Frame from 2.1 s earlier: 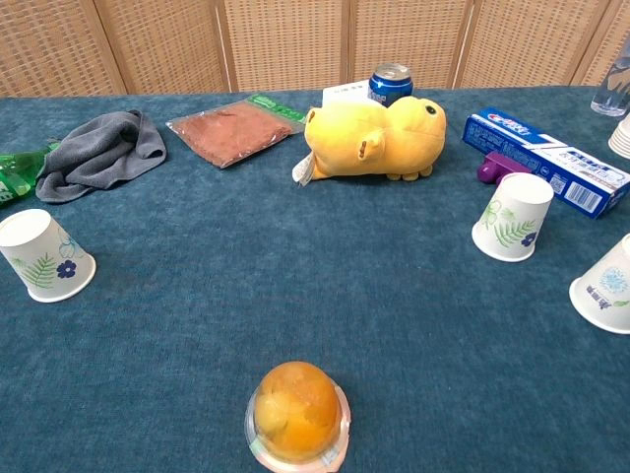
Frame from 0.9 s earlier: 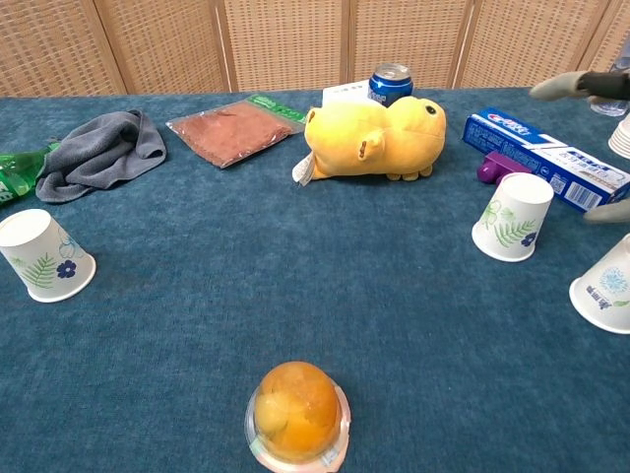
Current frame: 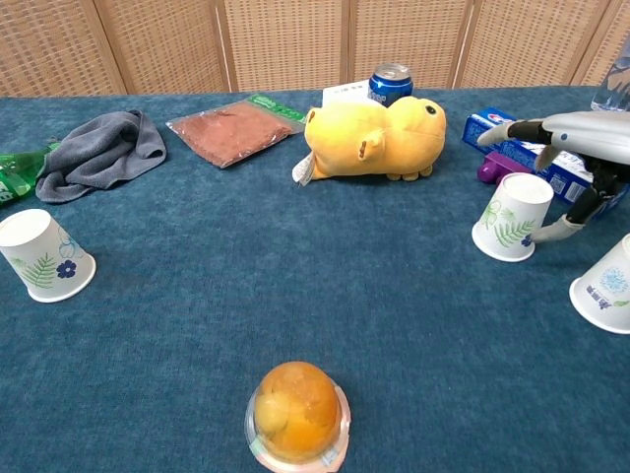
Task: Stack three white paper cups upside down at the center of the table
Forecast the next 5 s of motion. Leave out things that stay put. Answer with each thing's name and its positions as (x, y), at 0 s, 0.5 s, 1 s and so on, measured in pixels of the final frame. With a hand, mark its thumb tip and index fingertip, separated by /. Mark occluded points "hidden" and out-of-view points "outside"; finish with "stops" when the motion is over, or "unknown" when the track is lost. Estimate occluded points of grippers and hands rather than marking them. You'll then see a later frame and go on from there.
white paper cup with fern print: (513, 217) (513, 217) (505, 218) (466, 215) (383, 225) (337, 229) (316, 232) (305, 238) (299, 239) stops
right robot hand: (532, 236)/(480, 141) (537, 233)/(500, 177) (523, 227)/(496, 180) (486, 225)/(456, 174) (403, 235)/(369, 182) (352, 238)/(322, 187) (327, 241)/(299, 191) (320, 239)/(283, 176) (377, 196)/(327, 103) (457, 145)/(408, 38) outside

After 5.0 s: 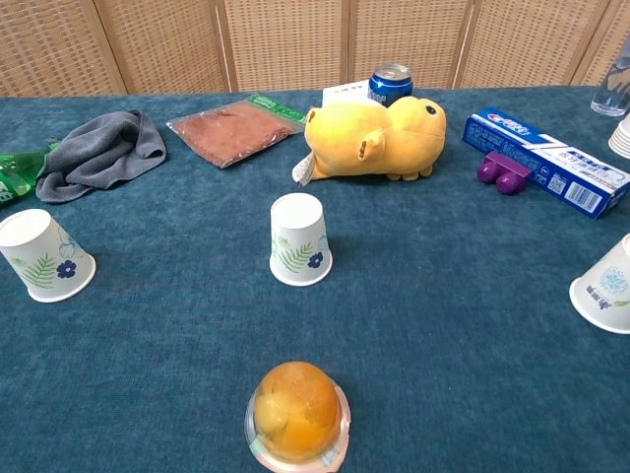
white paper cup with fern print: (45, 256) (45, 256) (45, 256) (45, 256) (45, 255) (45, 243) (76, 184) (175, 147) (258, 169) (277, 178) (284, 181)
left robot hand: outside outside (2, 258)/(32, 147) (14, 282)/(73, 181) (31, 278)/(76, 201) (37, 260)/(61, 214) (68, 202)/(93, 153) (167, 166)/(196, 114) (250, 187)/(281, 136) (270, 199)/(301, 149) (277, 205)/(307, 156)

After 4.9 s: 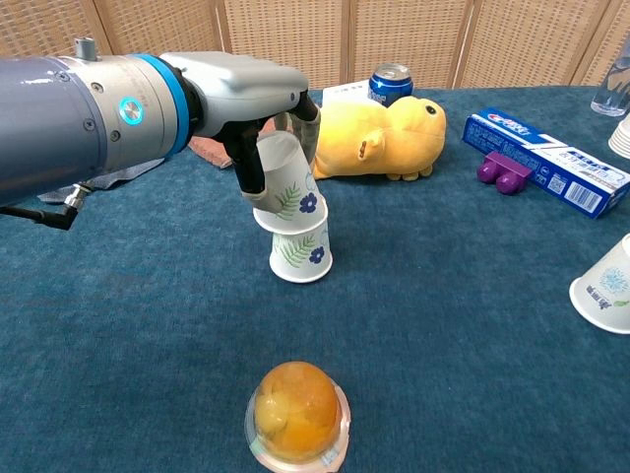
white paper cup with fern print: (285, 183) (280, 173) (292, 206) (298, 232) stops
white paper cup with light blue flower: (619, 285) (619, 285) (619, 285) (619, 285) (619, 285) (619, 285) (619, 285) (619, 285) (619, 285) (621, 287) (594, 253)
left robot hand: (279, 208)/(309, 159) (270, 194)/(299, 146) (281, 195)/(324, 123) (220, 160)/(273, 52) (63, 141)/(82, 30) outside outside outside outside outside outside
right robot hand: outside outside outside outside outside outside (628, 284)/(588, 168) (628, 309)/(555, 210) (628, 306)/(585, 234) (628, 302)/(603, 252) (608, 261)/(577, 222)

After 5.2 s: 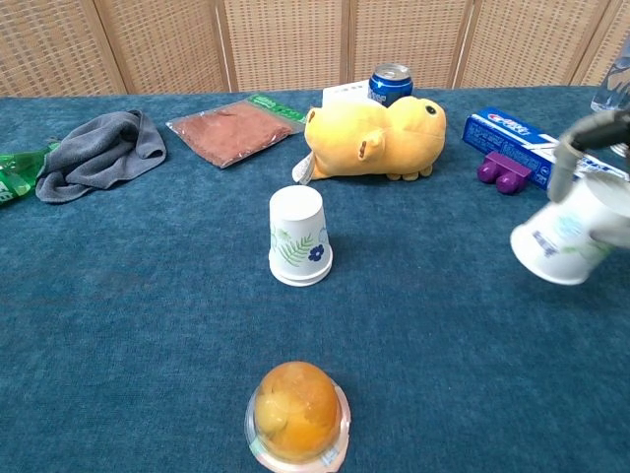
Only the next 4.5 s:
white paper cup with light blue flower: (575, 230) (441, 178) (337, 168) (290, 167) (291, 185) (298, 227) stops
right robot hand: (593, 235)/(555, 198) (446, 184)/(411, 156) (330, 175)/(298, 148) (280, 175)/(250, 149) (284, 186)/(231, 143) (359, 136)/(283, 43) outside outside outside outside

